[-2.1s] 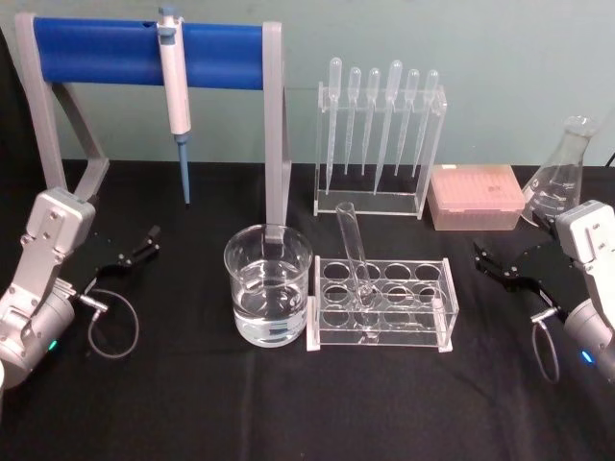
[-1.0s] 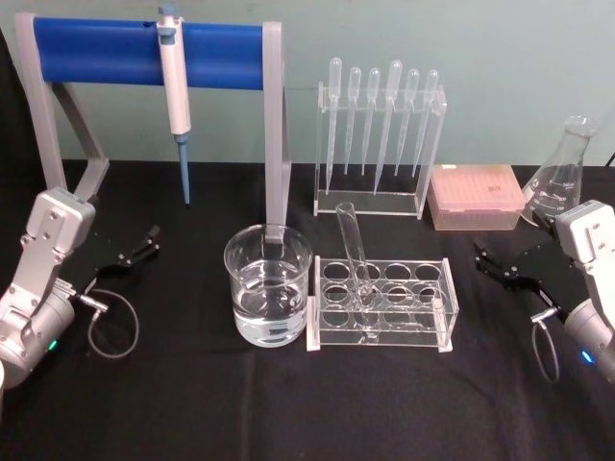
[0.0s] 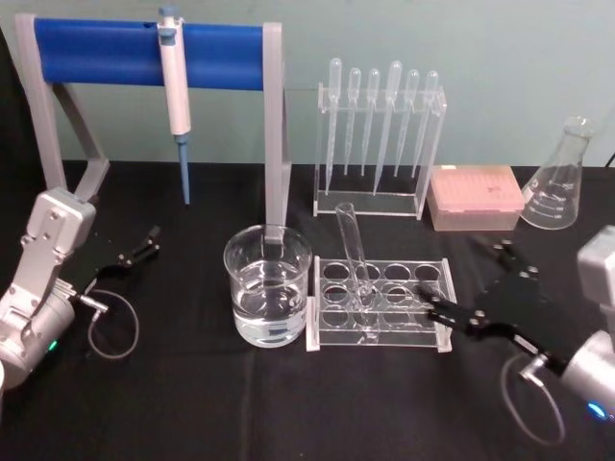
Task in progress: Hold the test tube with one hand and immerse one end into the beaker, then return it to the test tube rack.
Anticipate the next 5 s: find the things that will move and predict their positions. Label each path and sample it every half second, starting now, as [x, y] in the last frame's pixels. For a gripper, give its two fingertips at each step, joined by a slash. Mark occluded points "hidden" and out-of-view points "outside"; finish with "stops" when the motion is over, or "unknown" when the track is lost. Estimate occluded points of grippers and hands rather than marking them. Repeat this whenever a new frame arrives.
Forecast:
glass test tube: [357, 270] [357, 270] [359, 268] [360, 266] [362, 264] [379, 247] [399, 227] [401, 229] [401, 229] [398, 227] [350, 200]
robot's right gripper: [420, 291]/[471, 246] [343, 273]/[380, 229] [321, 262]/[351, 224] [327, 256]/[341, 237] [336, 246]/[345, 235] [368, 193]/[380, 182] [380, 202]/[393, 191] [382, 202]/[395, 192] [381, 202]/[395, 192] [379, 201]/[392, 190] [322, 171]/[335, 159]

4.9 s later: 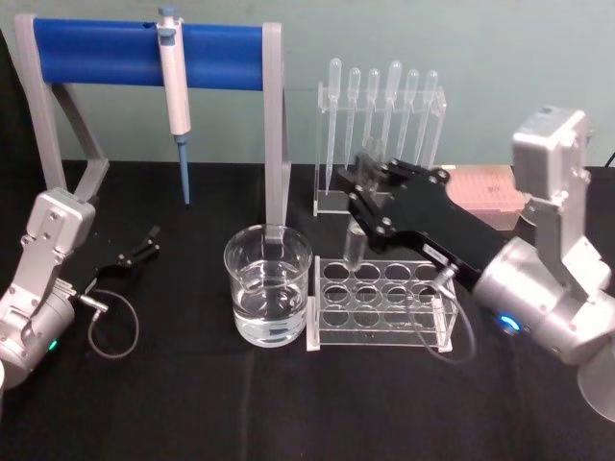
glass test tube: [362, 206] [300, 178] [274, 190] [270, 218] [269, 237] [271, 243] stops
robot's right gripper: [339, 178]/[352, 167] [274, 151]/[288, 140] [251, 165]/[264, 154] [249, 191]/[263, 182] [245, 215]/[258, 206] [249, 217]/[262, 208] stops

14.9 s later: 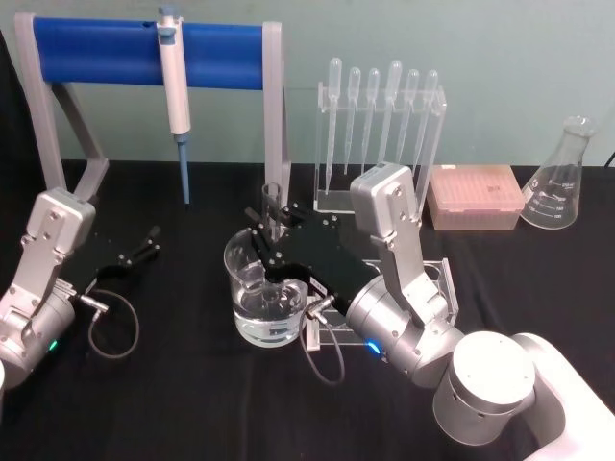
glass test tube: [271, 245] [271, 245] [271, 245] [271, 243] [270, 238] [268, 233] [277, 210] [329, 191] [395, 208] [394, 230] [386, 244]
robot's right gripper: [250, 219]/[264, 210] [250, 219]/[264, 210] [250, 219]/[264, 210] [250, 219]/[264, 210] [250, 219]/[264, 210] [249, 215]/[263, 206] [244, 180]/[259, 170] [315, 145]/[331, 136] [382, 188]/[398, 180] [378, 202]/[393, 194] [371, 214]/[385, 206]

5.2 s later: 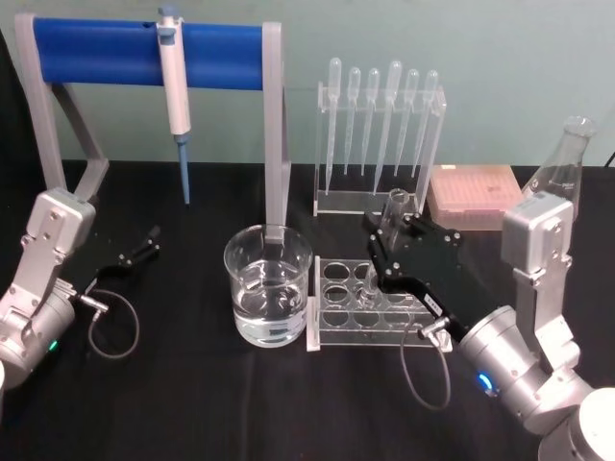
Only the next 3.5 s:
glass test tube: [382, 250] [377, 270] [373, 276] [371, 280] [374, 275] [376, 271] [380, 274] [381, 276]
robot's right gripper: [367, 222]/[382, 214] [362, 242]/[376, 235] [357, 255]/[372, 247] [372, 279]/[417, 258] [478, 268]/[546, 251] [483, 248]/[549, 230] [482, 249]/[547, 229] unknown

